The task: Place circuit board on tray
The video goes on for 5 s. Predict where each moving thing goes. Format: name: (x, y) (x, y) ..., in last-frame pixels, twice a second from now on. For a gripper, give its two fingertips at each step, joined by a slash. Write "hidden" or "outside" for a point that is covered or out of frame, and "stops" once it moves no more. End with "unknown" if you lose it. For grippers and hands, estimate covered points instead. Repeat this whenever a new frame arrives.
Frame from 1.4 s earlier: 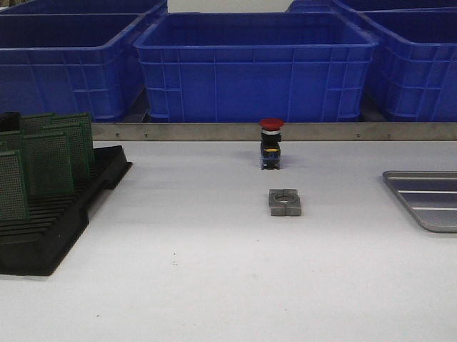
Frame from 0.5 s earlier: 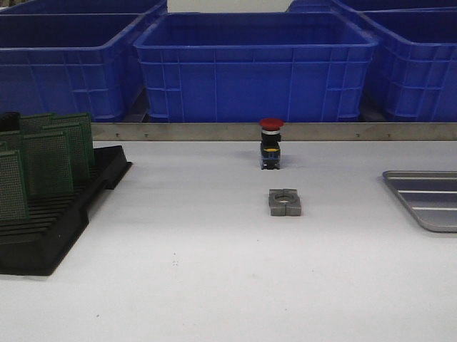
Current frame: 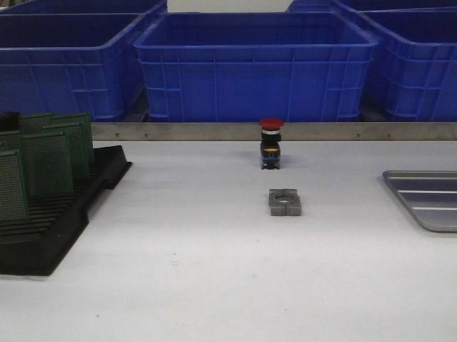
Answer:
large green circuit board: (4, 186) (4, 186) (4, 186) (22, 168) (67, 124) (113, 80) (158, 72) (204, 88) (232, 98) stops
robot's left gripper: outside outside (3, 146)/outside (10, 176)/outside outside (91, 82)/(91, 83) (215, 86)/(215, 86) (234, 96)/(234, 96) (236, 93)/(236, 93) stops
robot's right gripper: outside outside outside outside outside outside outside outside outside outside (291, 83)/(311, 74)

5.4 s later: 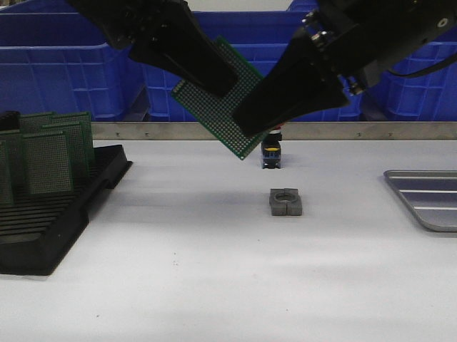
large green circuit board: (231, 98) (233, 100) (304, 103) (373, 126) (438, 178) (432, 200) (431, 204) stops
small green circuit board: (48, 164) (48, 164) (48, 164) (48, 164) (48, 164) (48, 164) (48, 164) (48, 164) (44, 164) (53, 154) (82, 128)
robot's left gripper: (236, 93)/(236, 93) (237, 94)/(237, 94) (227, 58)/(227, 58) (201, 52)/(201, 51) (201, 52)/(201, 51) (193, 43)/(191, 47) (84, 83)/(66, 106) (46, 103)/(34, 124) (64, 153)/(53, 171) (58, 166)/(57, 168) (101, 129)/(101, 130)
robot's right gripper: (230, 122)/(245, 112) (224, 119)/(224, 119) (234, 121)/(235, 121) (402, 126)/(402, 126) (442, 195)/(443, 196) (441, 174)/outside (448, 140)/outside (447, 139)/outside (446, 138)/outside (445, 138)/outside (434, 103)/outside

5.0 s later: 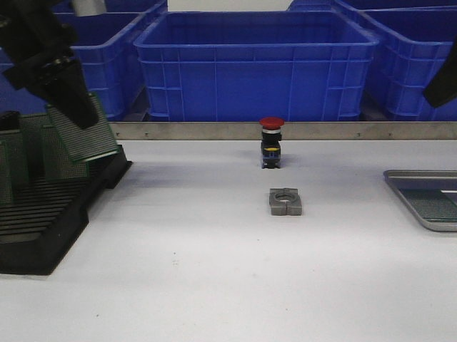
small green circuit board: (82, 128) (127, 114) (172, 100) (216, 86) (251, 102) (293, 117) (412, 143) (440, 179) (430, 192) stops
robot's left gripper: (101, 129)/(101, 130) (196, 109)/(196, 109) (230, 85)/(230, 85) (231, 84)/(231, 85) (233, 77)/(237, 78) (215, 67)/(221, 67) (213, 67)/(219, 67) (213, 66)/(219, 66) (211, 43)/(212, 42) (151, 5)/(151, 5) outside
robot's right gripper: (434, 103)/outside (323, 98)/(339, 82) (228, 97)/(252, 92) (214, 105)/(223, 105) (213, 104)/(214, 104) (290, 133)/(290, 134) (442, 166)/(442, 166) (450, 167)/outside outside (428, 49)/(428, 49) outside

